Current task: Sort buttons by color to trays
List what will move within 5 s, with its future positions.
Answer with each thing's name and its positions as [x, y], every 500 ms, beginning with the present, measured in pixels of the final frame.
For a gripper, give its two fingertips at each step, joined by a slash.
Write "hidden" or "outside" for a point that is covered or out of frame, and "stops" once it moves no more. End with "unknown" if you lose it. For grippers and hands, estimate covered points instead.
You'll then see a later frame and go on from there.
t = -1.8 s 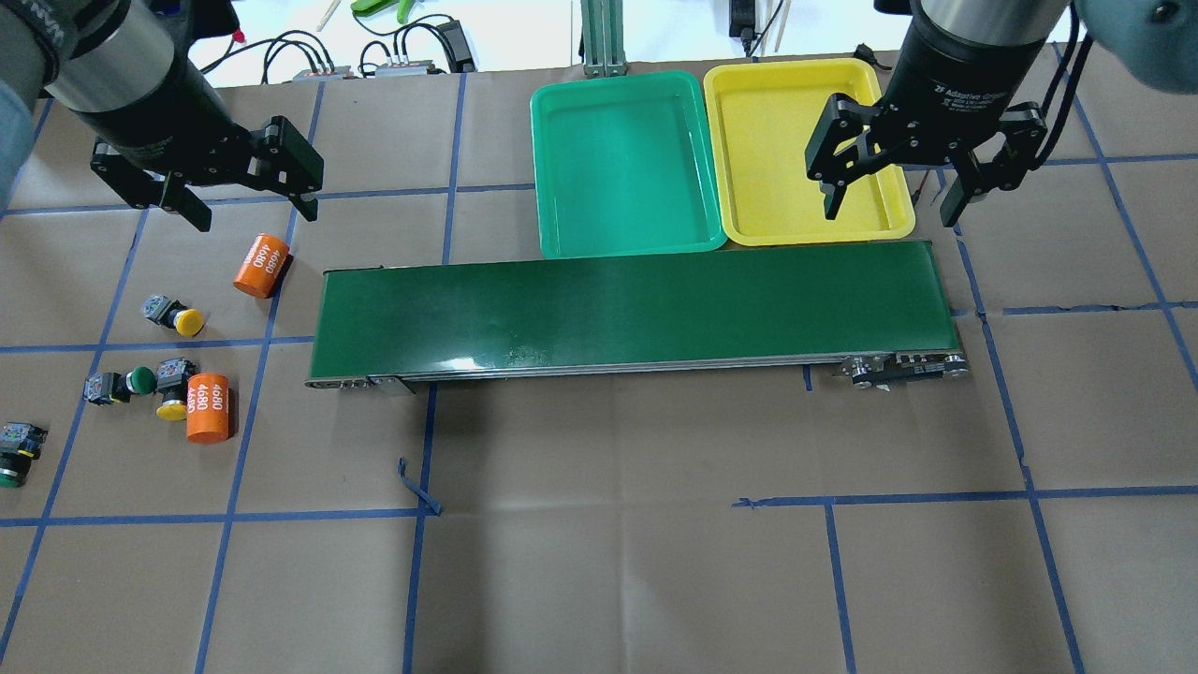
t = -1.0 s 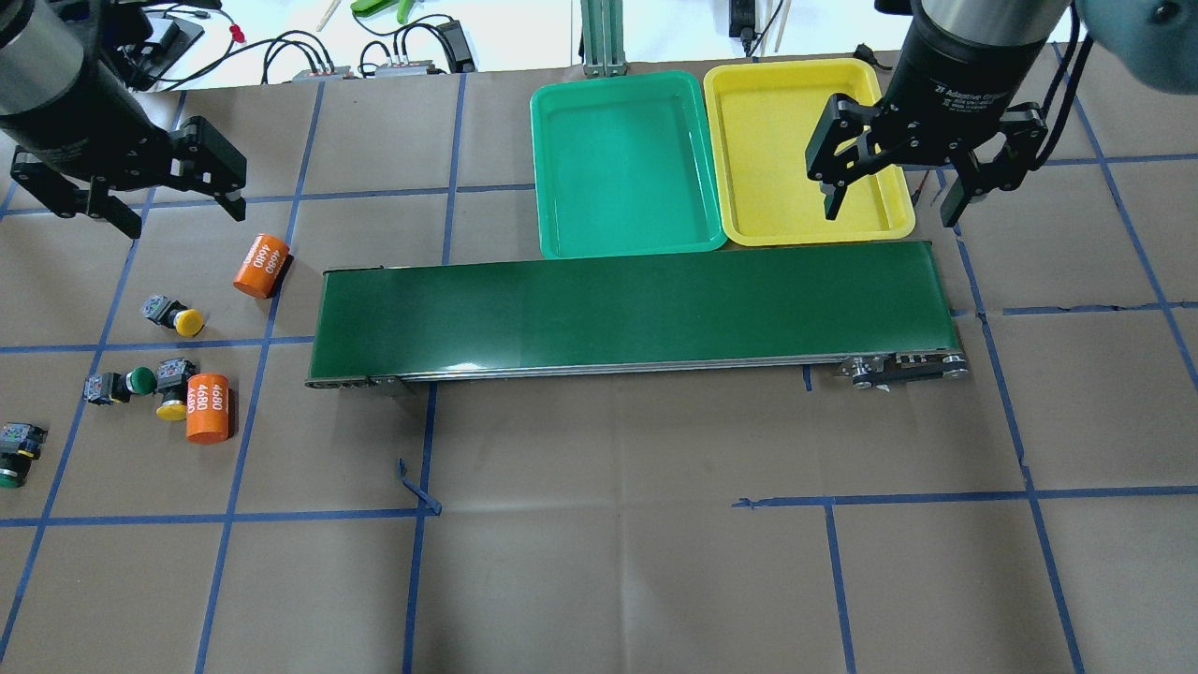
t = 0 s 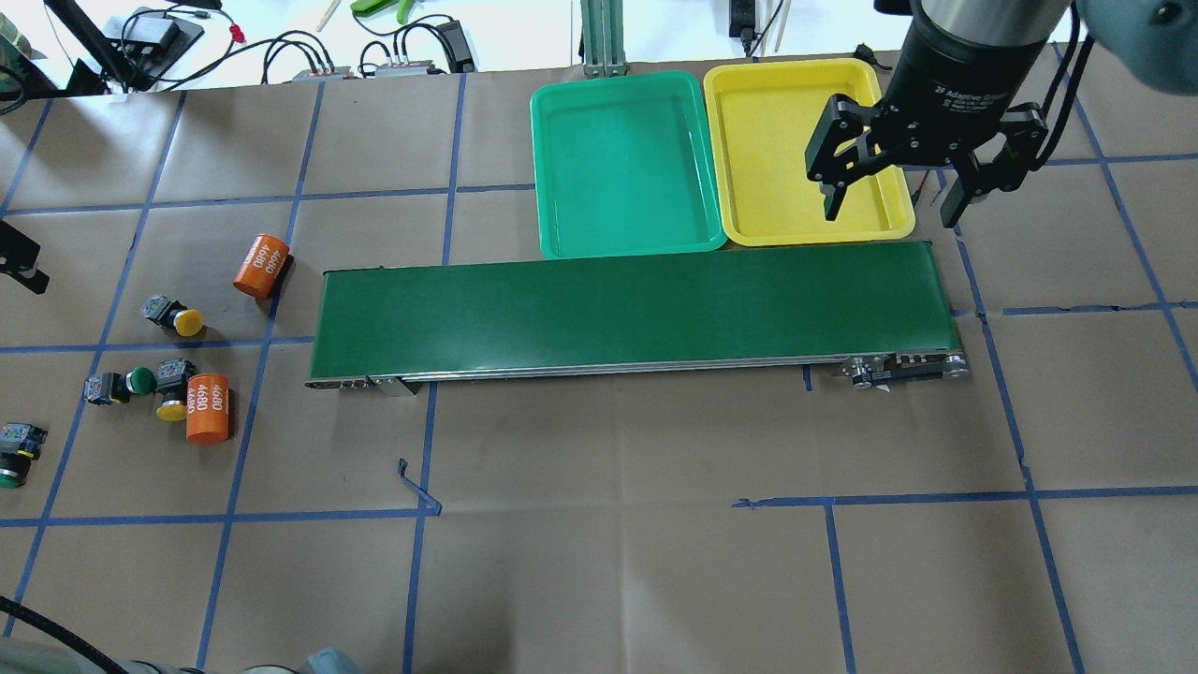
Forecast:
green push button: [15, 453] [15, 453] [15, 453] [15, 453] [21, 453] [45, 414] [70, 374] [120, 336] [224, 303] [328, 271] [394, 269]
robot's left gripper: outside/[40, 291] outside/[9, 349] outside/[32, 415] outside/[54, 457] [11, 463]/[40, 465] outside/[19, 453] [20, 391]/[44, 394] [111, 337]/[140, 334] [218, 289]/[245, 276] [325, 281]/[346, 265] [401, 285]/[419, 268]
robot's right gripper: [832, 213]/[938, 221] [832, 213]/[938, 221] [831, 213]/[937, 221] [830, 213]/[936, 221] [829, 213]/[935, 221] [828, 214]/[934, 221] [828, 214]/[934, 221] [828, 214]/[934, 221] [828, 213]/[934, 221] [829, 214]/[935, 221] [835, 242]/[937, 231]

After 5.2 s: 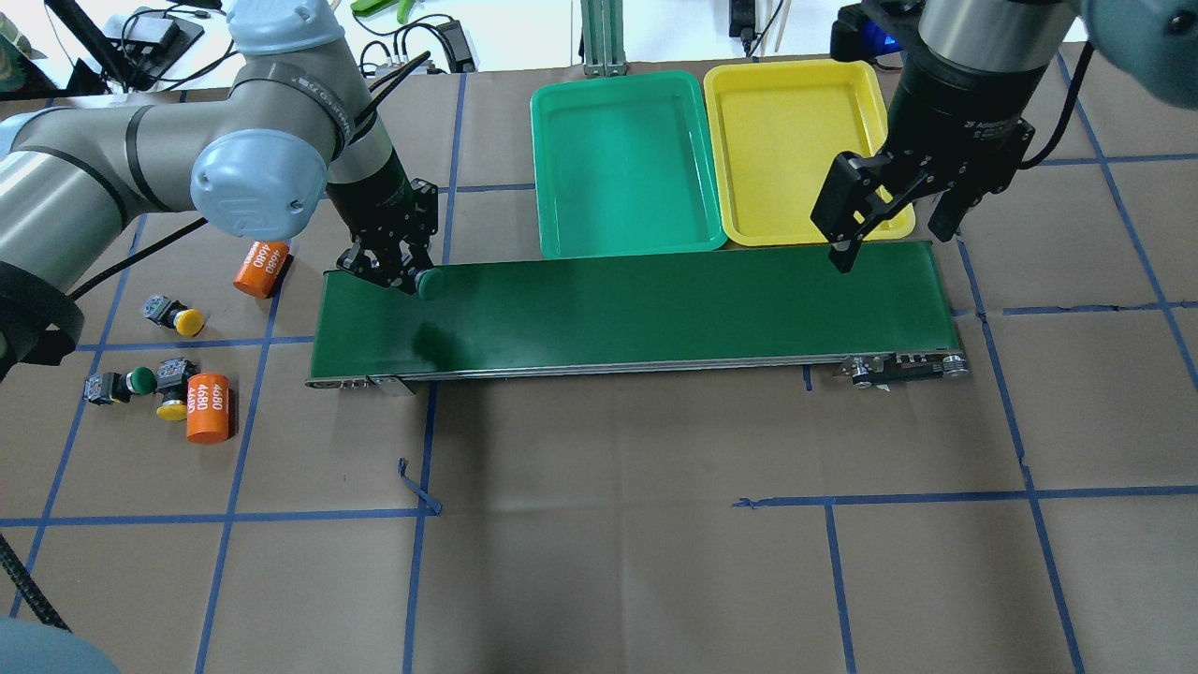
green push button: [410, 275] [406, 288] [425, 324] [464, 331] [503, 328] [542, 325] [581, 322] [620, 320] [660, 318] [700, 314] [737, 305]
robot's left gripper: [409, 288]/[425, 270] [412, 303]/[422, 282] [430, 335]/[436, 315] [428, 341]/[445, 294] [358, 324]/[397, 267] [239, 328]/[304, 282] [126, 346]/[203, 318] [74, 362]/[144, 356] [64, 359]/[109, 383] [91, 358]/[104, 405] [96, 356]/[89, 412]
robot's right gripper: [840, 264]/[930, 236] [890, 295]/[917, 225] [883, 293]/[874, 217] [853, 308]/[841, 233] [850, 319]/[838, 245] [829, 339]/[817, 266] [747, 314]/[740, 242] [679, 324]/[678, 256] [674, 354]/[673, 290] [695, 353]/[692, 293] [739, 332]/[736, 287]

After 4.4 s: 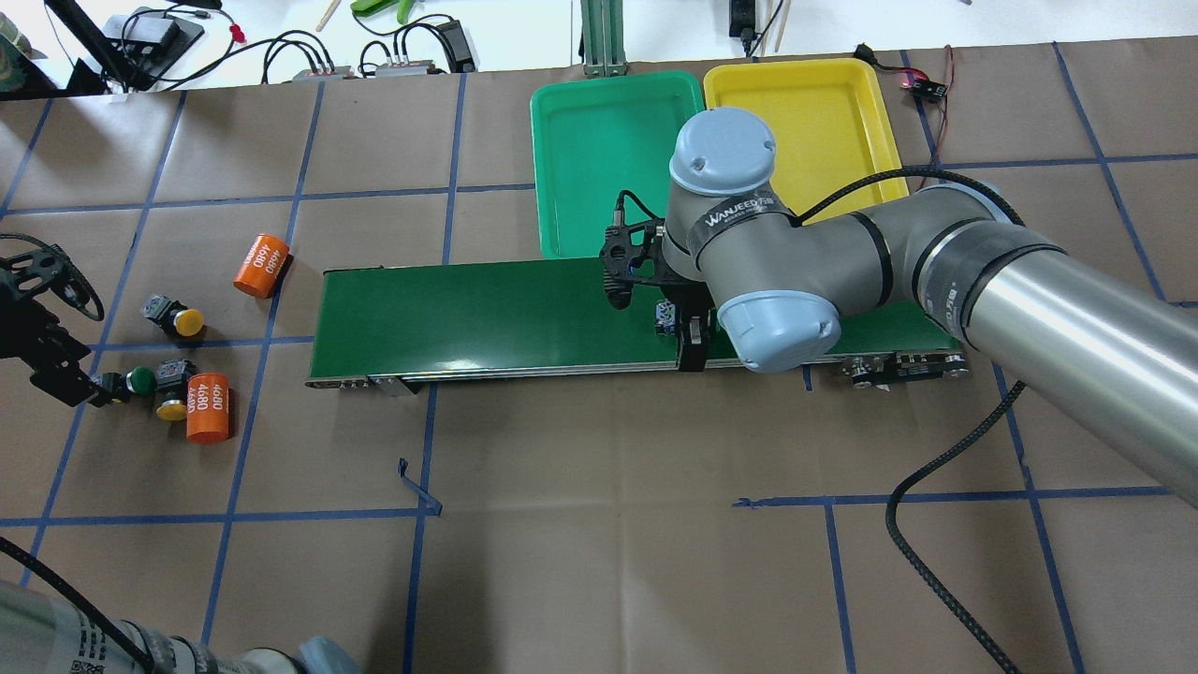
green push button: [689, 316] [726, 308] [763, 299] [801, 290] [820, 213] [721, 181] [643, 171] [625, 198] stops
green push button: [120, 386] [119, 383] [119, 379] [118, 376] [144, 332] [249, 314] [335, 305] [373, 316] [406, 319] [439, 322] [478, 321]
robot's left gripper: [85, 358]/[107, 401] [91, 355]/[88, 410] [110, 356]/[99, 409] [110, 365]/[104, 391] [136, 322]/[127, 350] [244, 292]/[234, 319] [330, 293]/[323, 319] [350, 302]/[343, 328] [310, 268]/[299, 328] [217, 274]/[211, 333] [184, 258]/[160, 314]
robot's right gripper: [685, 359]/[683, 296] [728, 337]/[725, 289] [768, 316]/[764, 282] [801, 299]/[797, 272] [819, 225]/[815, 196] [726, 151]/[724, 123] [637, 182]/[634, 157] [651, 200]/[646, 147] [729, 211]/[721, 147] [754, 272]/[746, 202] [747, 286]/[740, 216]

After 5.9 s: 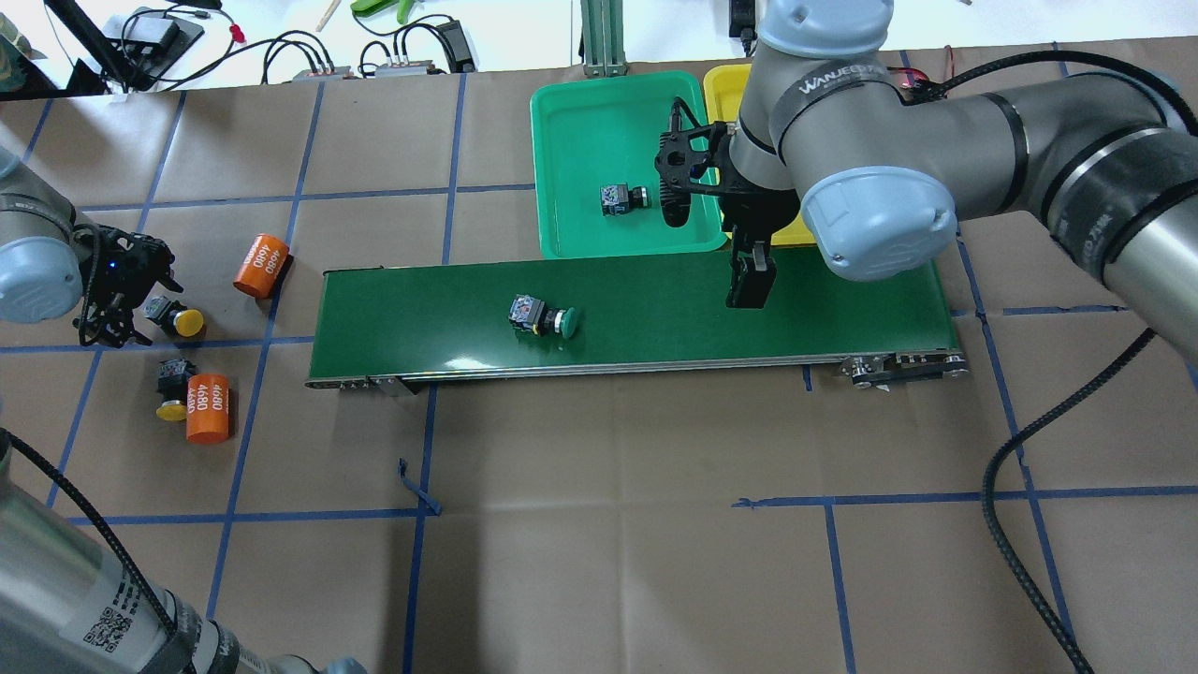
green push button: [545, 318] [586, 315] [623, 313] [664, 309] [703, 302] [742, 294] [771, 239] [734, 170] [691, 151] [661, 161] [640, 168]
yellow push button: [174, 315] [170, 309] [185, 290] [313, 292] [359, 307] [403, 322] [443, 321] [482, 319] [522, 317] [561, 314] [601, 312]
robot's left gripper: [177, 292]/[147, 342] [174, 296]/[159, 325] [188, 283]/[177, 308] [302, 289]/[299, 314] [352, 309]/[351, 337] [304, 272]/[306, 328] [205, 259]/[233, 302] [198, 238]/[240, 266] [232, 248]/[273, 272] [248, 260]/[270, 274] [249, 254]/[267, 273]
robot's right gripper: [733, 301]/[729, 232] [672, 310]/[675, 243] [632, 328]/[636, 263] [651, 332]/[657, 269] [704, 336]/[710, 283] [750, 308]/[750, 286] [791, 261]/[790, 238] [748, 175]/[747, 152] [671, 157]/[669, 132] [678, 171]/[675, 116] [724, 226]/[720, 170]

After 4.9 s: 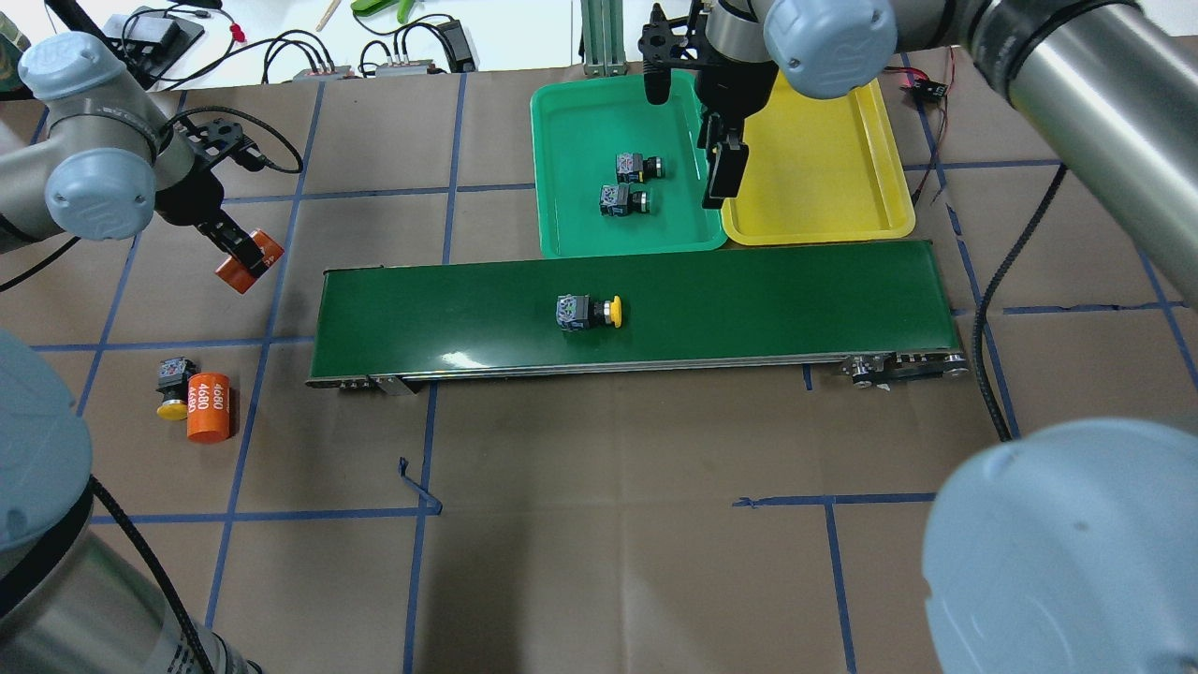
yellow push button: [590, 313] [629, 311] [668, 309] [707, 307] [746, 305] [785, 303] [830, 300] [869, 277] [871, 195] [830, 146] [792, 165]
orange cylinder: [249, 260] [303, 264] [350, 320] [367, 320] [395, 315] [433, 318] [471, 313] [510, 311] [549, 311] [589, 310] [630, 307]
orange cylinder: [208, 406] [208, 406] [208, 406] [208, 406] [208, 406] [208, 406] [208, 406] [208, 407] [211, 409] [212, 408] [228, 368]
robot's left gripper: [244, 256]/[264, 273] [300, 257]/[311, 284] [349, 307]/[350, 338] [365, 310]/[364, 342] [362, 287]/[365, 336] [268, 279]/[293, 328] [188, 340]/[236, 362] [176, 408]/[230, 409] [193, 420]/[237, 417] [208, 423]/[238, 421] [211, 388]/[242, 390]
robot's right gripper: [711, 206]/[707, 151] [729, 266]/[729, 205] [665, 305]/[671, 243] [692, 340]/[694, 279] [730, 333]/[729, 276] [767, 332]/[764, 285] [832, 316]/[827, 283] [875, 293]/[869, 267] [887, 207]/[882, 179] [831, 142]/[825, 118] [791, 175]/[782, 143]

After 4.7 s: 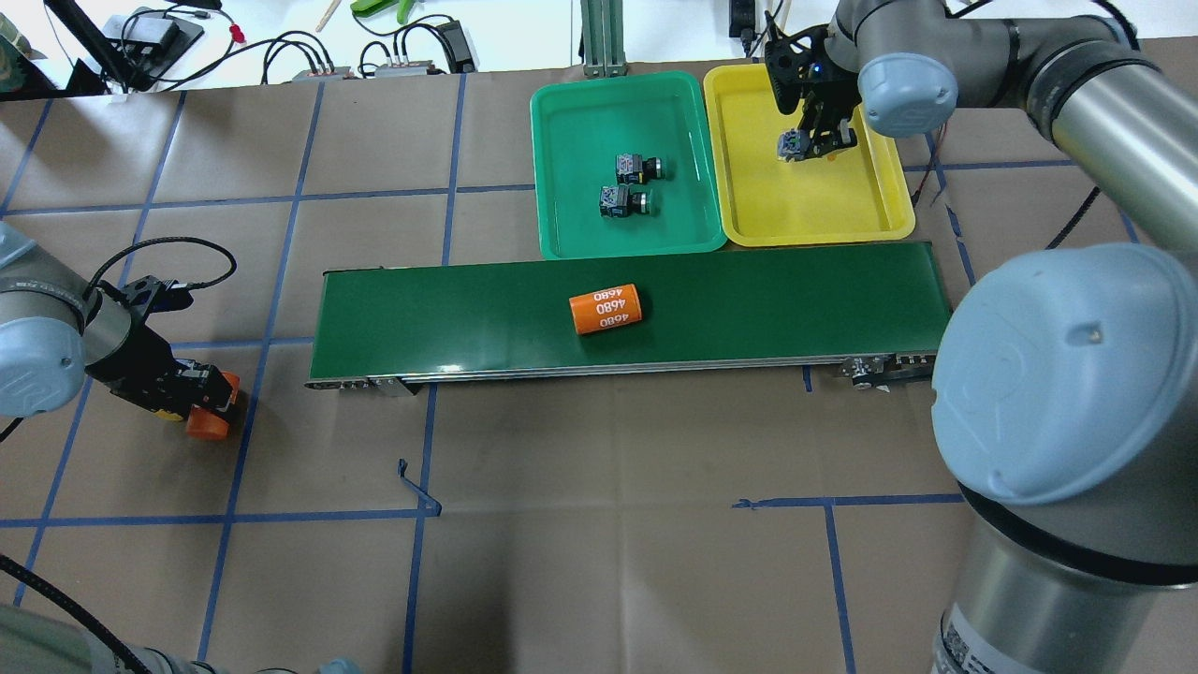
yellow push button: [809, 142] [783, 178] [782, 178] [782, 178] [782, 178] [782, 178] hidden hidden hidden hidden hidden
orange cylinder: [605, 309] [646, 305] [686, 303] [726, 301] [767, 300] [808, 297] [852, 294] [892, 294] [934, 291] [989, 288] [1012, 284]
orange cylinder: [212, 406] [238, 345] [292, 329] [338, 319] [365, 320] [396, 319] [435, 315] [474, 311] [514, 308] [553, 306] [592, 304]
yellow push button: [180, 389] [180, 389] [180, 389] [180, 389] [180, 389] [180, 389] [180, 389] [180, 389] [181, 389] [192, 363] [266, 328]
robot's left gripper: [207, 418]/[236, 416] [229, 358]/[259, 365] [281, 317]/[300, 341] [332, 317]/[334, 349] [358, 314]/[357, 346] [348, 288]/[349, 344] [223, 295]/[248, 344] [152, 337]/[201, 362] [169, 379]/[205, 389] [179, 362]/[201, 370] [267, 305]/[284, 324]
robot's right gripper: [811, 153]/[805, 130] [796, 179]/[783, 132] [850, 197]/[829, 140] [894, 259]/[874, 188] [835, 299]/[821, 226] [805, 322]/[792, 251] [803, 316]/[791, 244] stops

